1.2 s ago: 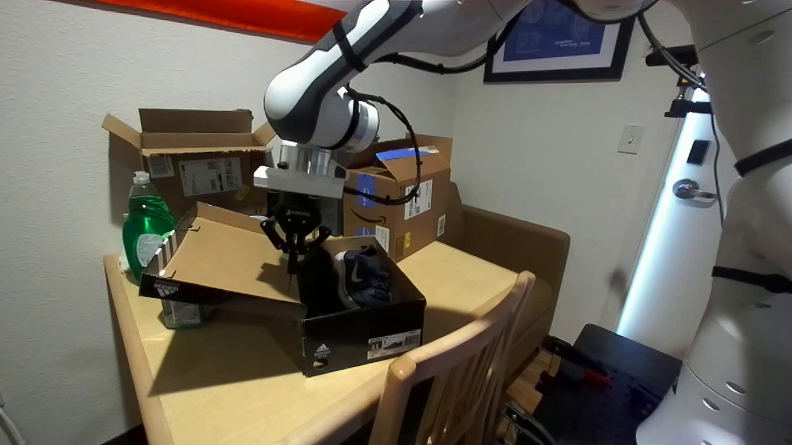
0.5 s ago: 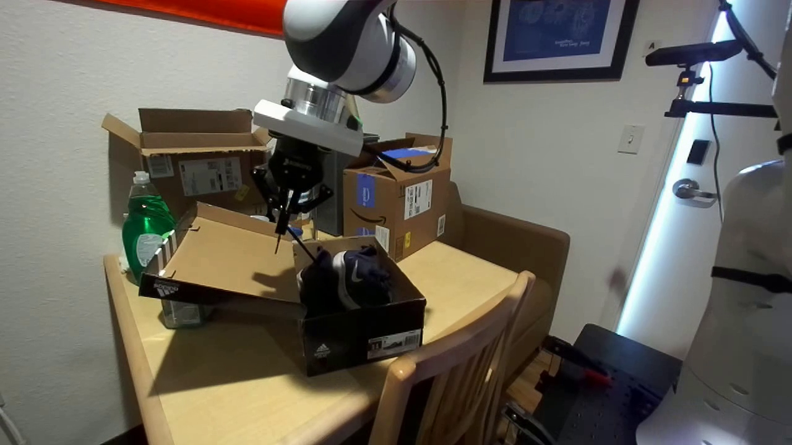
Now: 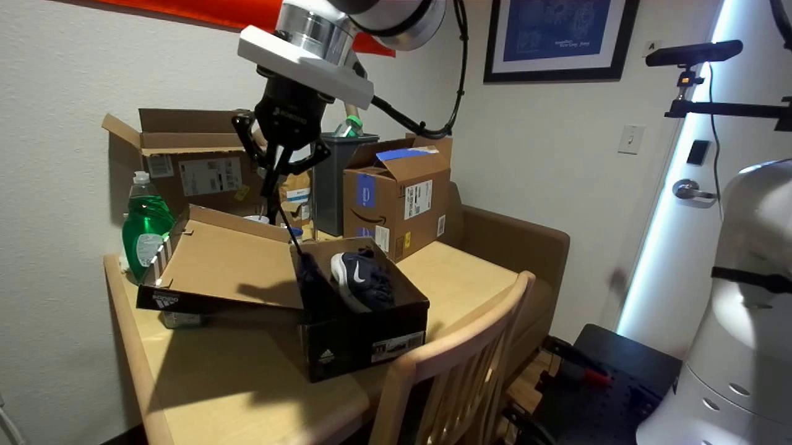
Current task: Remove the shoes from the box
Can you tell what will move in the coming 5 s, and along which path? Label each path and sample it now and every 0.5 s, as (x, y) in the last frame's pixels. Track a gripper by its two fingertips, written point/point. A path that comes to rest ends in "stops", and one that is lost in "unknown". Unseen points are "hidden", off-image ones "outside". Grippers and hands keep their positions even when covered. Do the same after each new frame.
black cardboard shoe box: (296, 295) (269, 351) stops
dark navy sneaker: (318, 290) (302, 316) stops
navy sneaker with white swoosh: (364, 286) (338, 302) stops
gripper: (267, 195)/(265, 194) (240, 142)/(238, 141) (241, 91)/(239, 91) (253, 82)/(227, 65) stops

